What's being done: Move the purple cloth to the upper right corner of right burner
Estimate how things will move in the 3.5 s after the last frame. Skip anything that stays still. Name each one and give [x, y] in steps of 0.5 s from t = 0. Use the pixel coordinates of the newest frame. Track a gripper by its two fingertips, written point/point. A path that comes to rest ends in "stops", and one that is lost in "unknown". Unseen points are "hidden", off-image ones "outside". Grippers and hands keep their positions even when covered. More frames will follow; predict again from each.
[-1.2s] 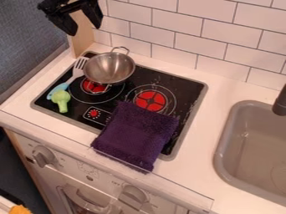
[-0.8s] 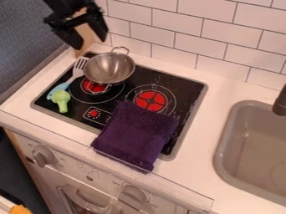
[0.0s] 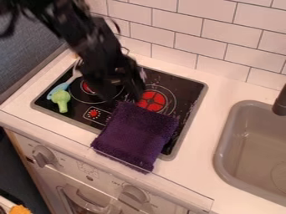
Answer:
purple cloth: [135, 135] [135, 135] [136, 135] [141, 128] [153, 115] [173, 95] [183, 86] [187, 81]
black robot gripper: [109, 101]/[138, 100] [116, 119]/[146, 126] [123, 129]/[153, 139] [131, 121]/[160, 132] [145, 108]/[174, 117] [166, 89]/[193, 97] [175, 80]/[201, 86] [179, 75]/[205, 81]

